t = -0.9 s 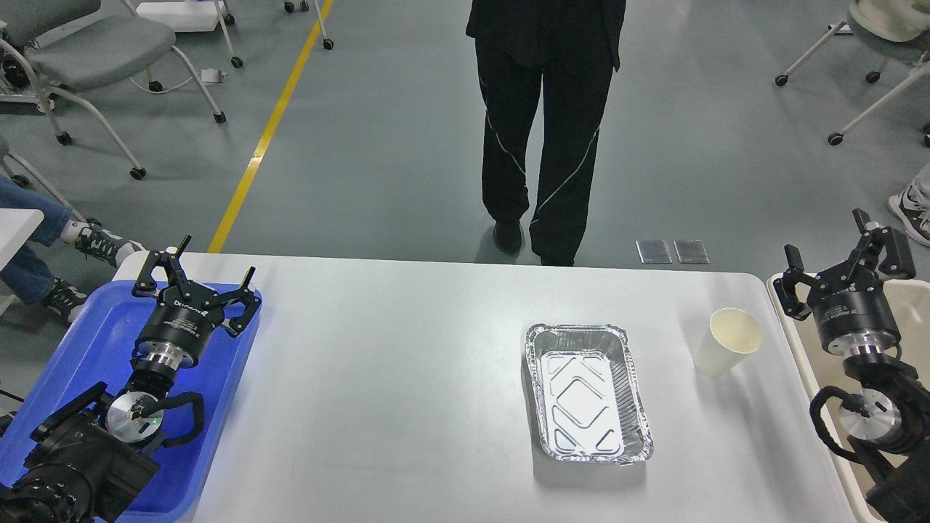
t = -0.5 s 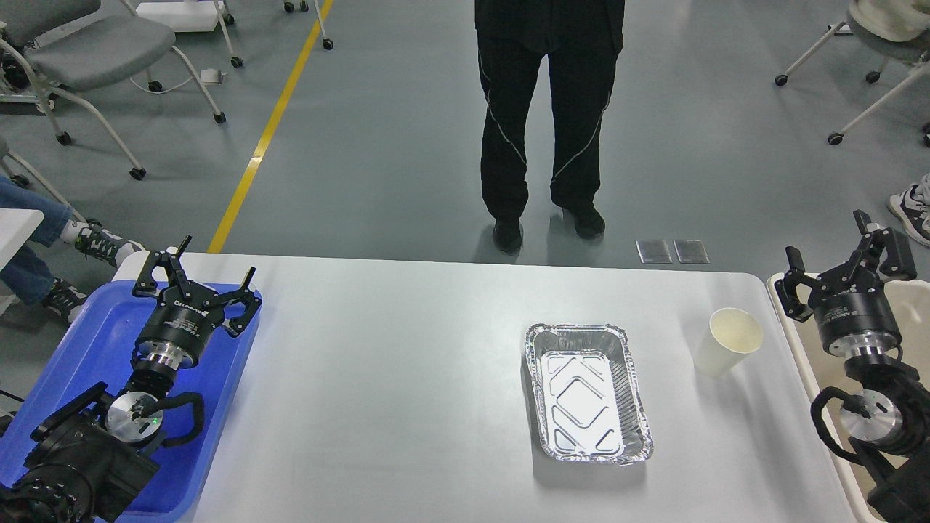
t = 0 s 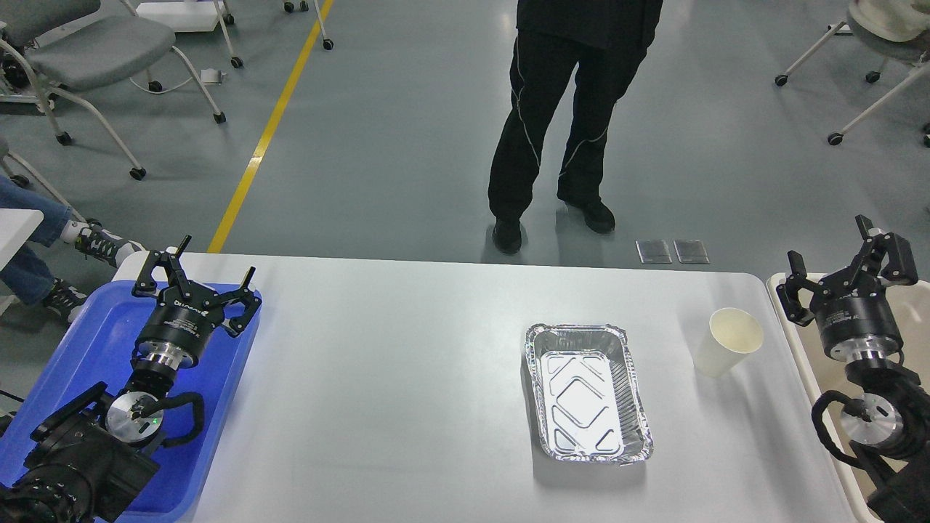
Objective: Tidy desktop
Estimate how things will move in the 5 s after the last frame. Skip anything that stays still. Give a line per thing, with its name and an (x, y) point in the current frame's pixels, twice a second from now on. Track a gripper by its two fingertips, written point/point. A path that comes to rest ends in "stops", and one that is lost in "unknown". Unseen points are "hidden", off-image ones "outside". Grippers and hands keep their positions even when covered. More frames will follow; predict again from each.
robot's right gripper: (867, 205)/(801, 238) (869, 207)/(803, 240) (877, 215)/(812, 249) (893, 222)/(828, 256) (900, 199)/(850, 244) (819, 185)/(830, 231) (773, 209)/(819, 230) (719, 277)/(769, 278) (722, 311)/(772, 311) (710, 321)/(756, 323) (722, 326)/(722, 326)

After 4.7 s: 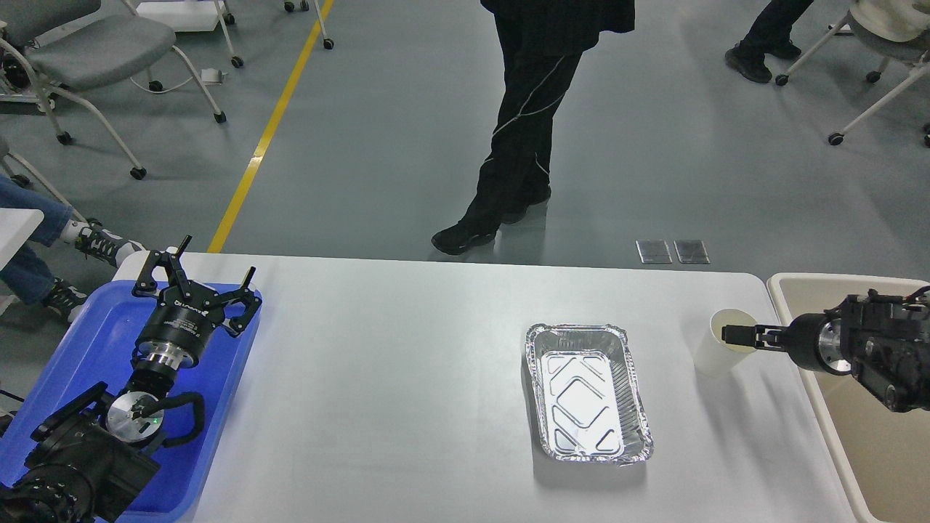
white paper cup: (725, 341) (722, 335) (719, 325) (721, 244) (752, 152) (877, 178) hidden hidden (913, 404) (914, 403) (844, 456)
robot's right gripper: (714, 321)/(737, 322) (721, 329)/(721, 329) (712, 316)/(712, 316) (703, 235)/(703, 235) (742, 136)/(742, 136) (884, 158)/(884, 158) outside outside outside outside (919, 365)/outside

